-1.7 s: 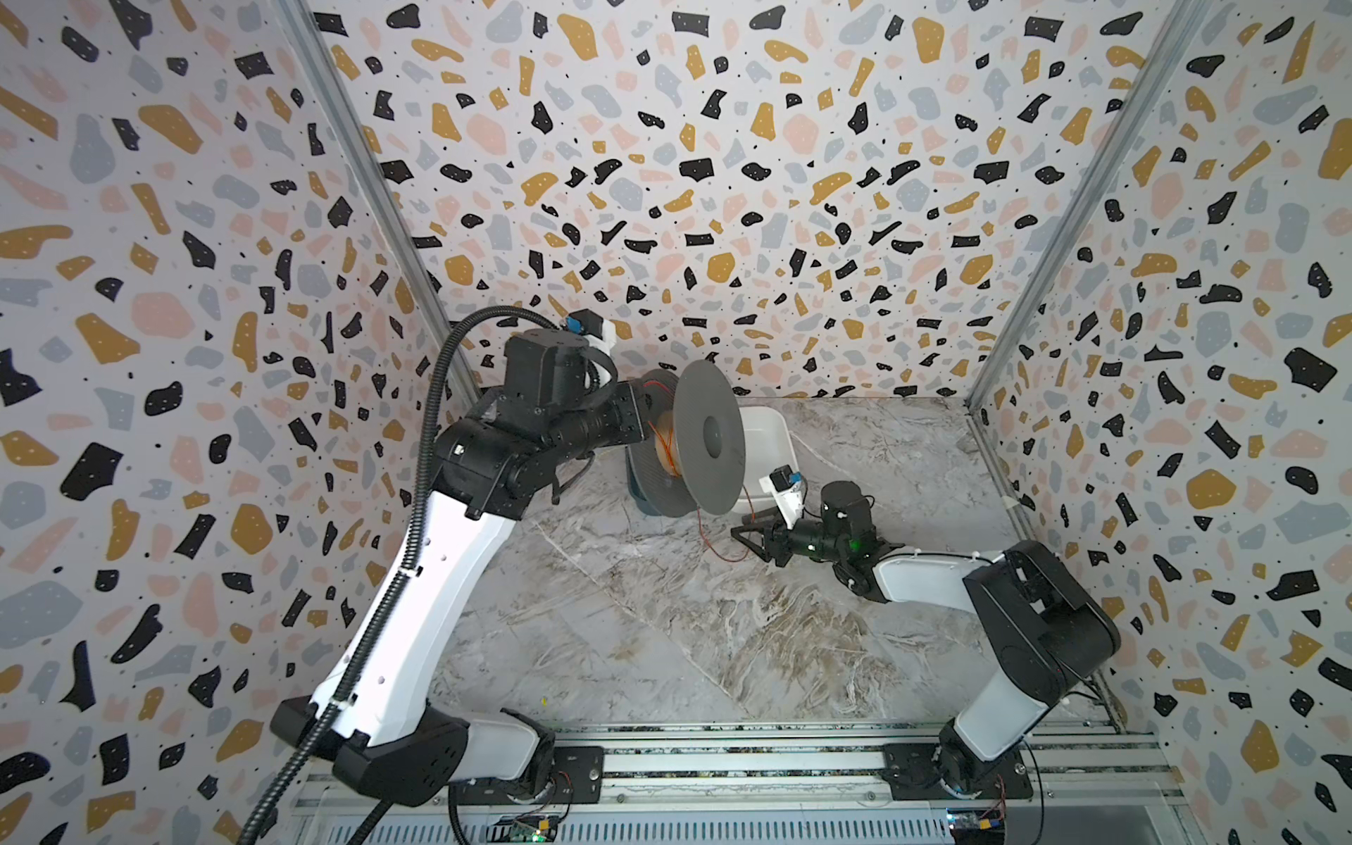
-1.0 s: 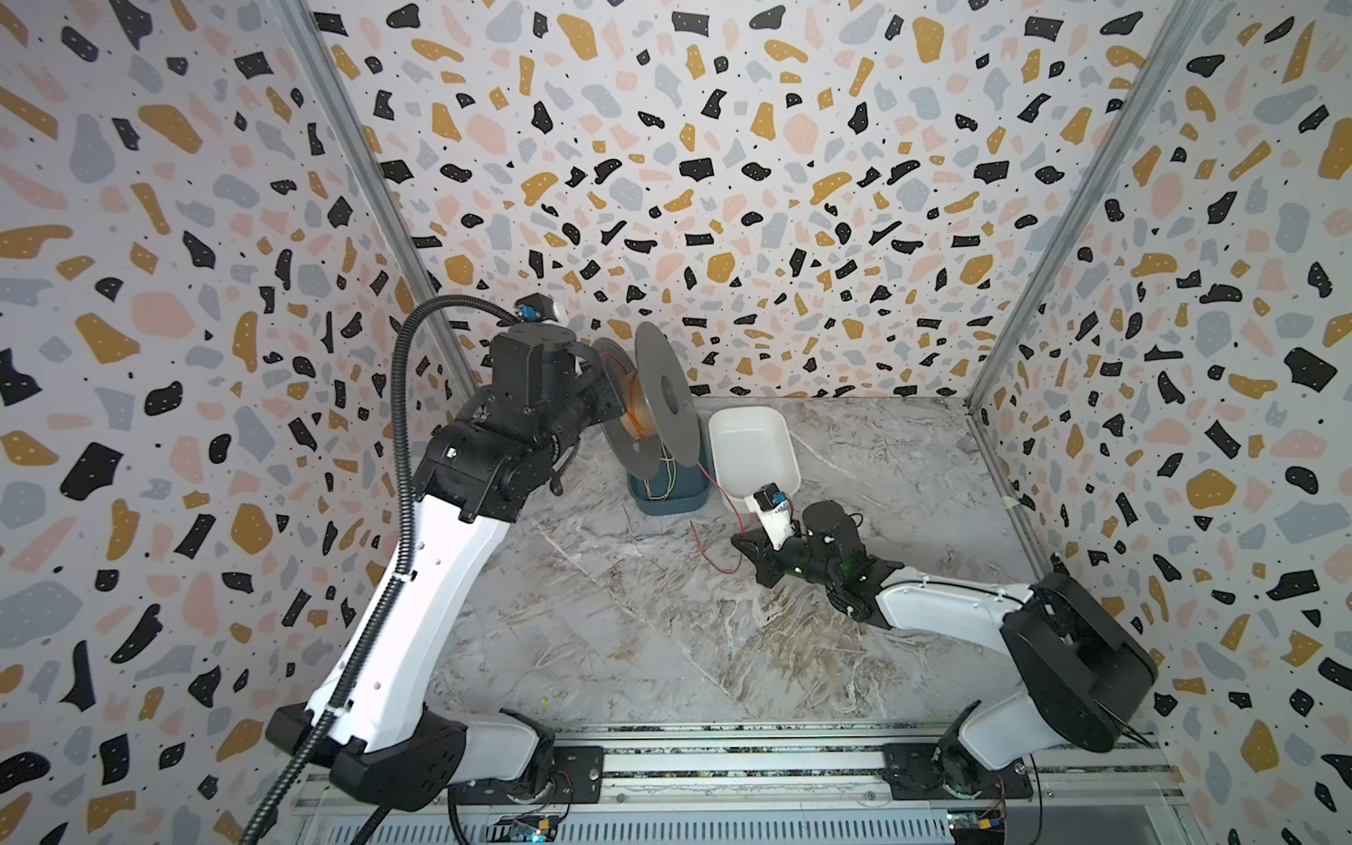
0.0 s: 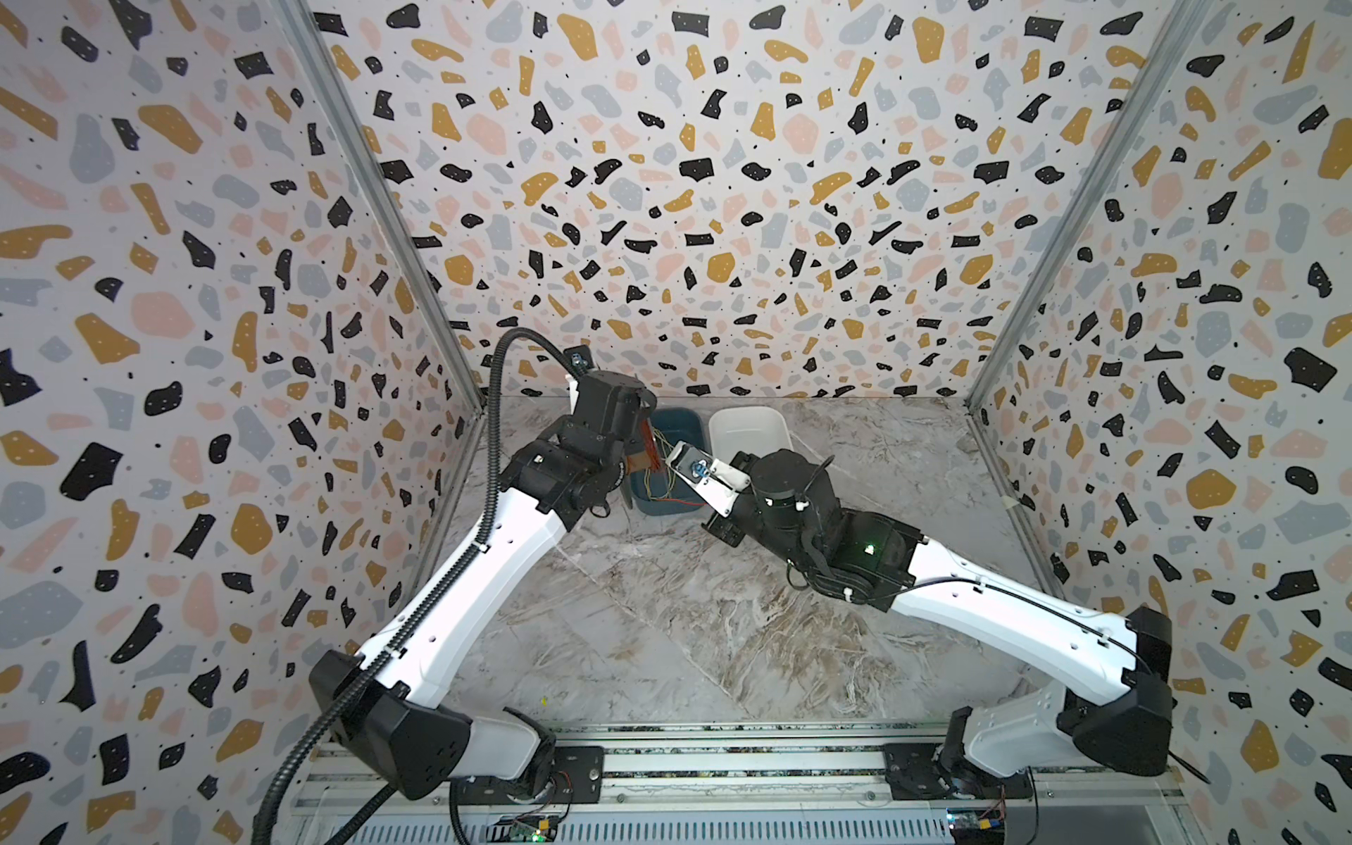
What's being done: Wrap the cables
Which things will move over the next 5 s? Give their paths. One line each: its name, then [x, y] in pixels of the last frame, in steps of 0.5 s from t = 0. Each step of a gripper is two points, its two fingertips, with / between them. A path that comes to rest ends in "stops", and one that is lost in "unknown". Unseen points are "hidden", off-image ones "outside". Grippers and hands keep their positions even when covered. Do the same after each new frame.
grey spool: [619, 444] [639, 458] [658, 473] [678, 488] [691, 484] [706, 480] [722, 469] [739, 459] [748, 453] stops
orange cable: [640, 446] [652, 459] [664, 472] [676, 486] [689, 484] [703, 477] [723, 466] [741, 456] hidden hidden hidden
robot's left gripper: [601, 414]/[602, 414] [632, 432]/[633, 432] [655, 440]/[656, 440] [660, 442]/[661, 442] [669, 439]/[670, 439] [679, 433]/[680, 433] [687, 420]/[687, 420] [700, 414]/[700, 414] stops
robot's right gripper: [692, 475]/[693, 475] [701, 417]/[701, 416] [714, 419]/[716, 416] [744, 456]/[754, 446] [754, 485]/[761, 476] [777, 494]/[783, 482] [796, 488]/[800, 480] [798, 480]/[797, 475] [791, 478]/[786, 474] [778, 478]/[777, 478] [776, 478]/[775, 478]

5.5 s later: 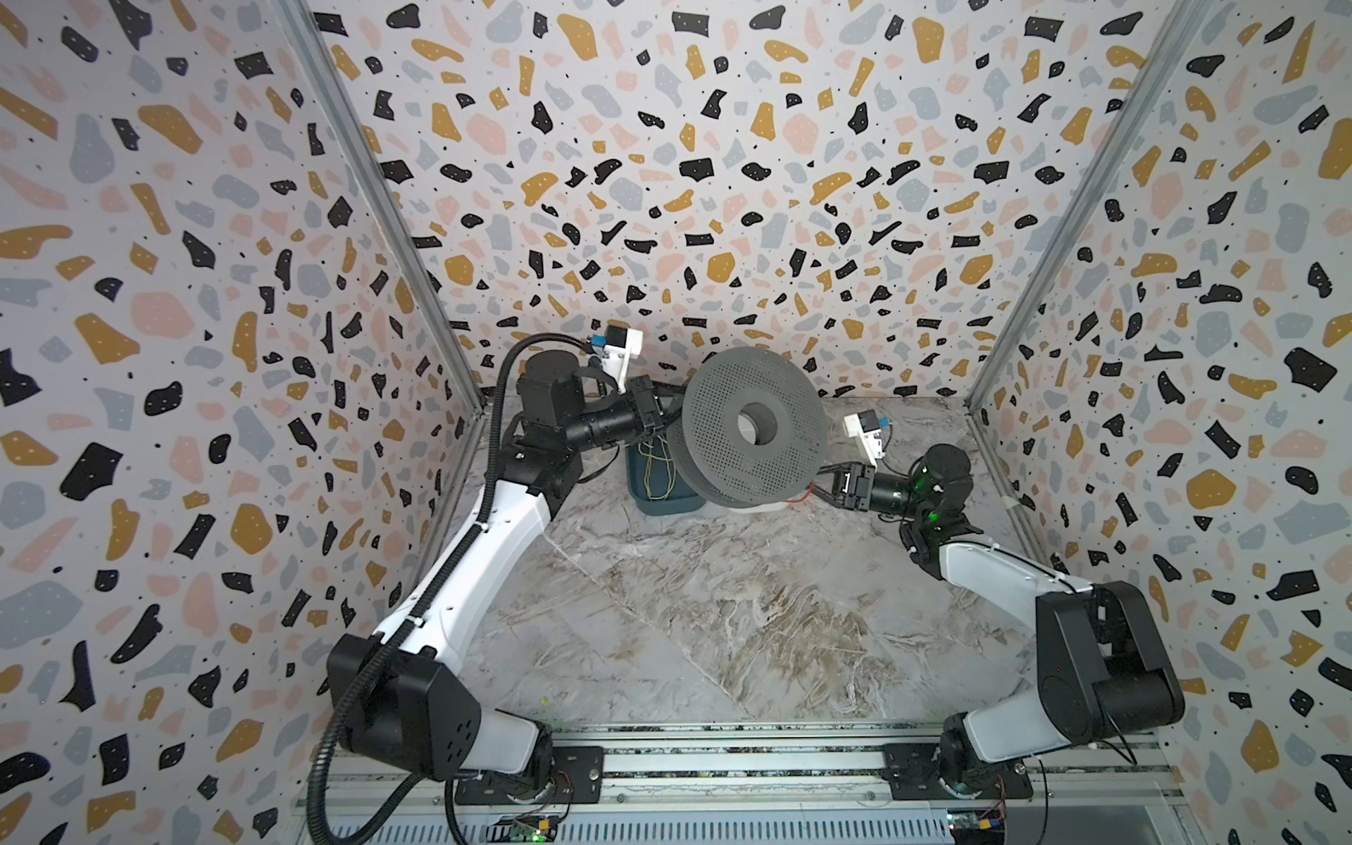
grey spool: [748, 429] [752, 423] [754, 425] [754, 426] [751, 430] [751, 443] [757, 465] [750, 508] [736, 550] [725, 568] [725, 567]
orange cable: [752, 439] [756, 429] [758, 431] hidden [754, 442] [752, 459] [755, 492] [753, 543] [745, 589] [736, 607] [736, 602]
robot's left gripper: [702, 396]/[702, 396] [705, 389]/[705, 389] [706, 395]/[707, 394] [707, 396]/[707, 396] [707, 401]/[707, 401] [696, 424]/[699, 420] [684, 458]/[693, 450] [652, 474]/[664, 466] [643, 501]/[657, 493] [639, 522]/[653, 513] [638, 530]/[652, 522]
robot's right gripper: [798, 480]/[796, 481] [816, 501]/[816, 503] [828, 487]/[824, 489] [797, 466]/[793, 471] [786, 460]/[784, 461] [788, 467]/[788, 467] [801, 486]/[800, 486] [798, 524]/[798, 524] [781, 564]/[781, 564] [771, 575]/[771, 575] [771, 564]/[776, 574]

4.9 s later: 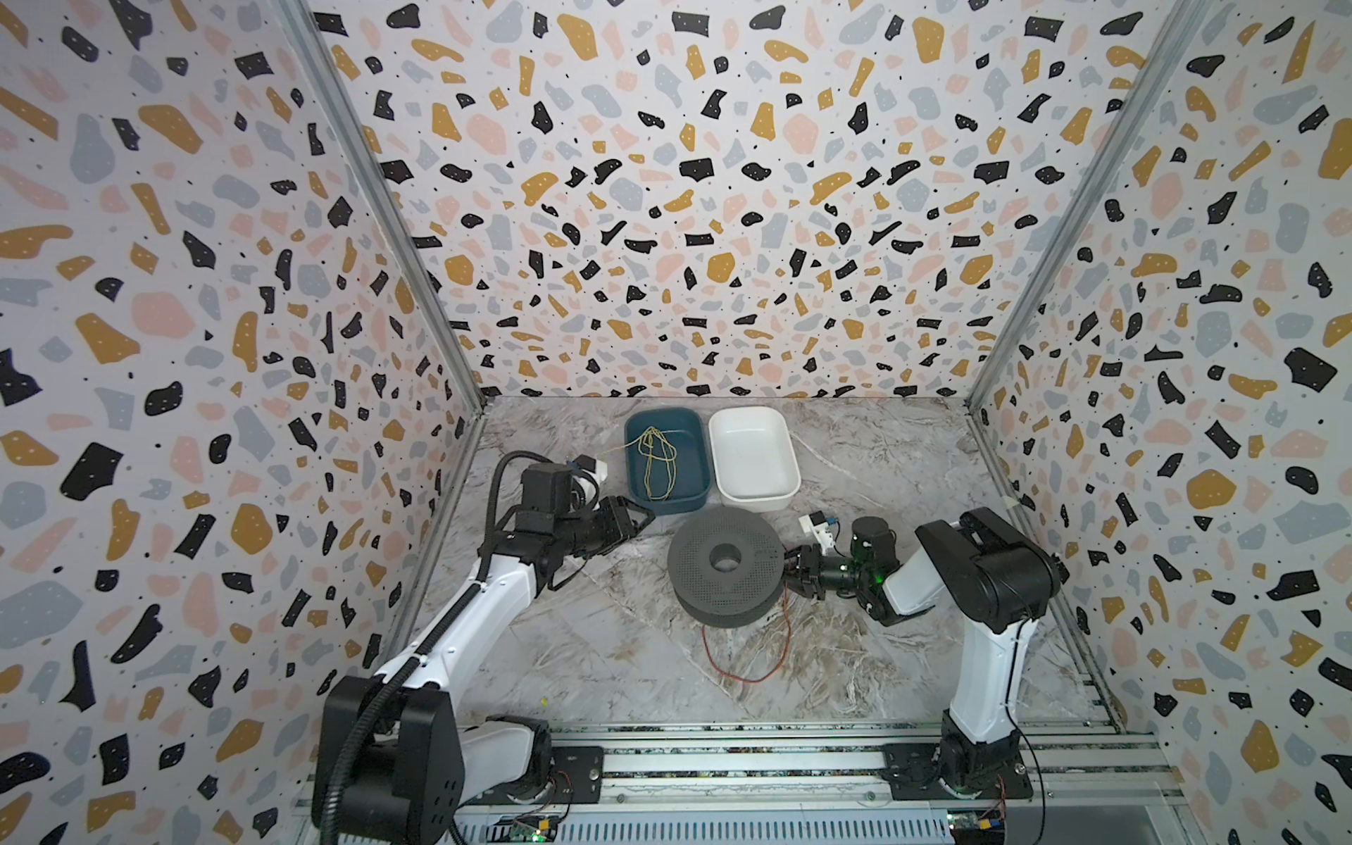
orange cable: [737, 602] [733, 604] [733, 604] [729, 597] [726, 591] [720, 585] [717, 583] stops
robot's left gripper: [639, 524]/[653, 516] [645, 565]/[660, 556] [635, 556]/[653, 547] [610, 556]/[635, 545] [611, 559]/[635, 548] [609, 558]/[634, 548] [614, 570]/[634, 560] [621, 564]/[638, 553] [628, 557]/[641, 545] [636, 534]/[643, 527] [635, 537]/[647, 527]
robot's right gripper: [768, 564]/[772, 572] [789, 568]/[802, 580] [780, 617]/[800, 614] [722, 670]/[740, 655] [701, 678]/[715, 663] [699, 666]/[699, 666] [680, 643]/[680, 643] [657, 594]/[657, 594] [648, 568]/[648, 568] [644, 558]/[644, 558] [641, 552]/[641, 552]

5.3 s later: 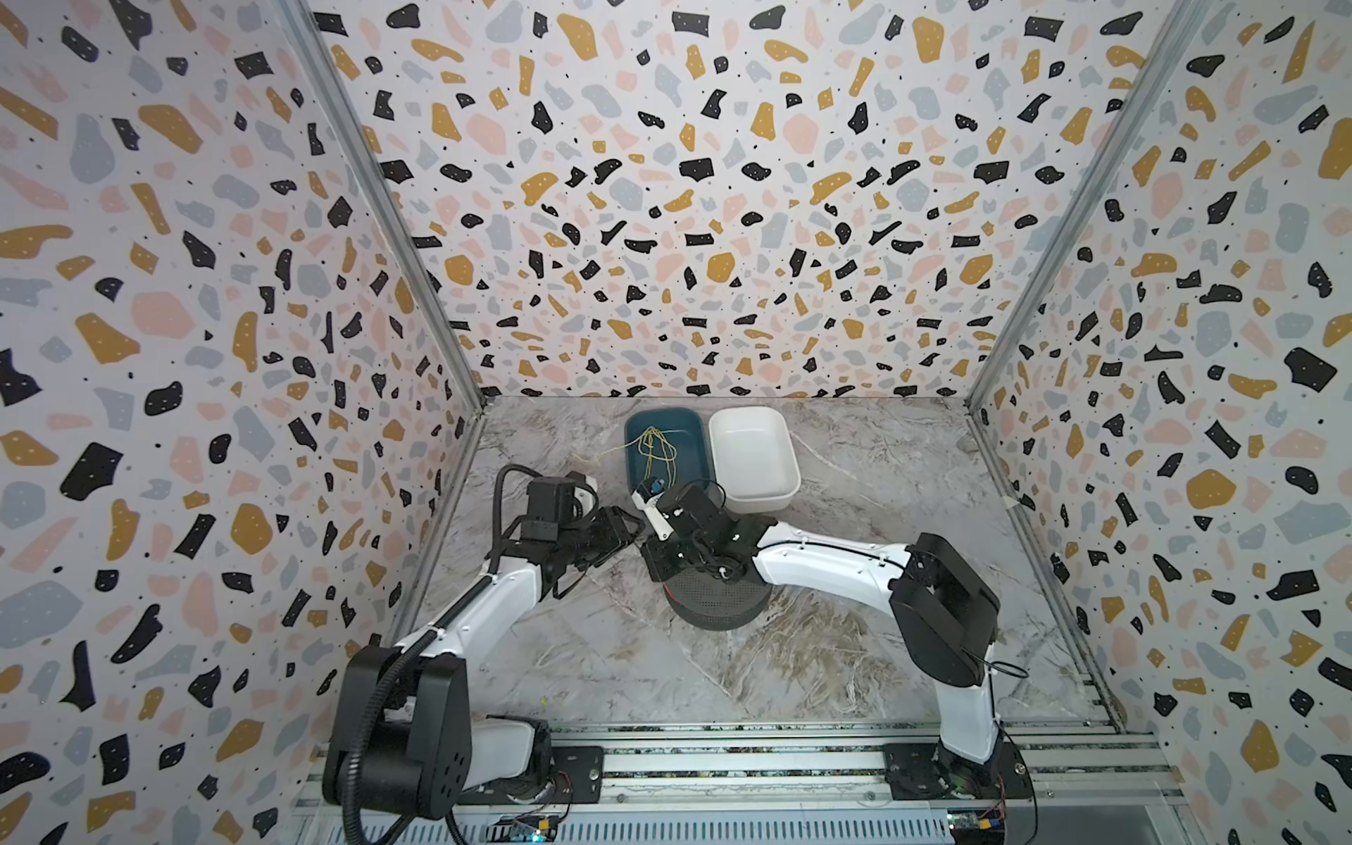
robot's left gripper: [626, 537]/[644, 526] [634, 539]/[641, 534] [644, 535]/[644, 535] [652, 508]/[652, 508] [667, 494]/[667, 494] [668, 493]/[668, 493] [659, 496]/[674, 494] [655, 519]/[671, 516] [662, 542]/[678, 539] [668, 550]/[684, 547] [677, 549]/[693, 546]
robot's right gripper: [643, 550]/[643, 550] [643, 552]/[643, 552] [642, 549]/[648, 547] [658, 533]/[673, 526] [654, 529]/[666, 523] [656, 521]/[661, 519] [673, 506]/[674, 506] [718, 495]/[718, 495] [754, 504]/[754, 505] [777, 519]/[777, 519] [784, 544]/[786, 544]

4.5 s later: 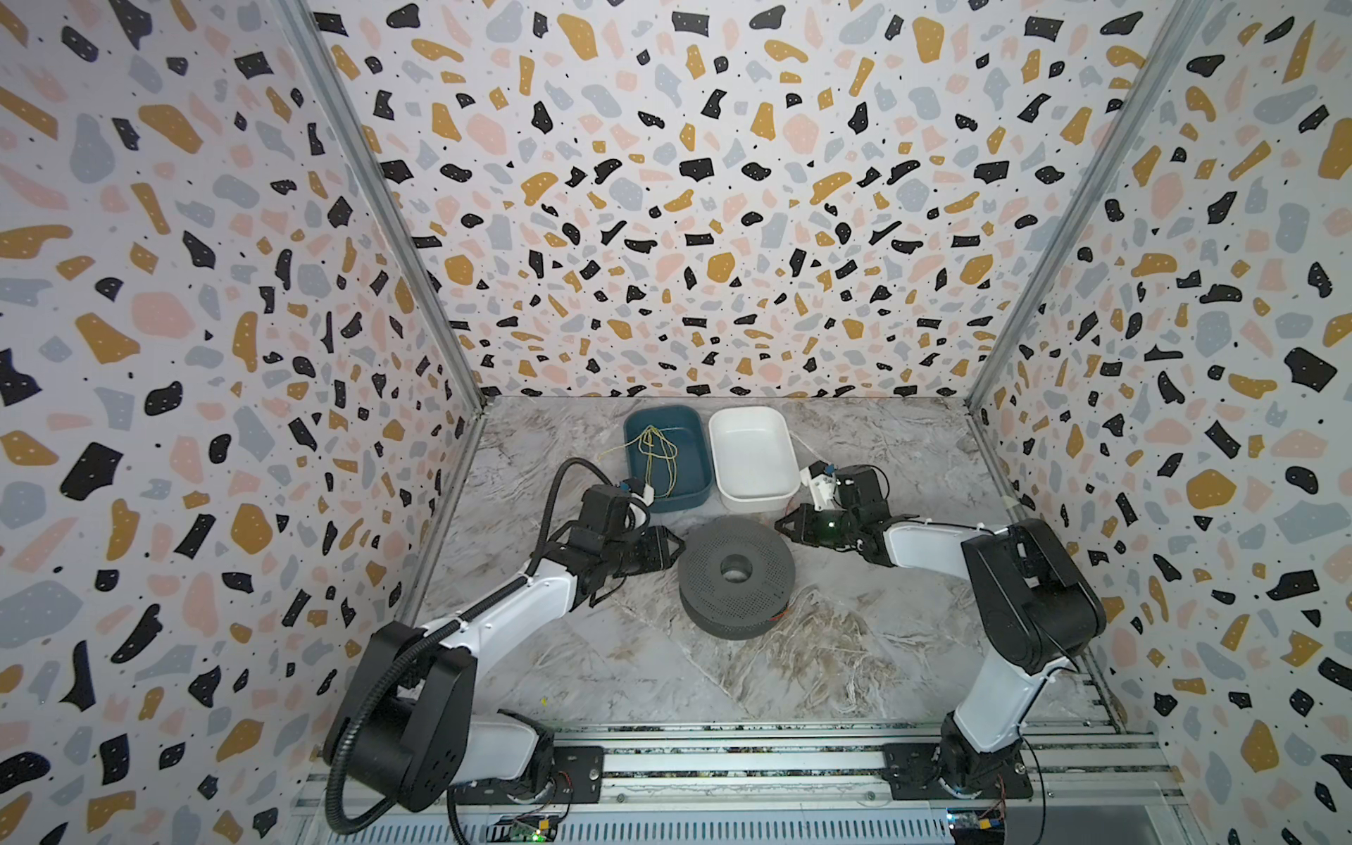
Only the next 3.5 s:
robot's left gripper: [668, 549]/[684, 547] [677, 549]/[693, 546] [677, 548]/[694, 545] [676, 544]/[692, 542] [656, 533]/[680, 531] [600, 508]/[651, 506] [534, 530]/[591, 528] [513, 534]/[569, 527]
robot's right gripper: [778, 522]/[779, 522] [784, 545]/[787, 545] [784, 546]/[791, 548] [785, 545]/[795, 547] [787, 534]/[805, 538] [803, 516]/[839, 519] [870, 519]/[922, 520] [890, 534]/[944, 534]

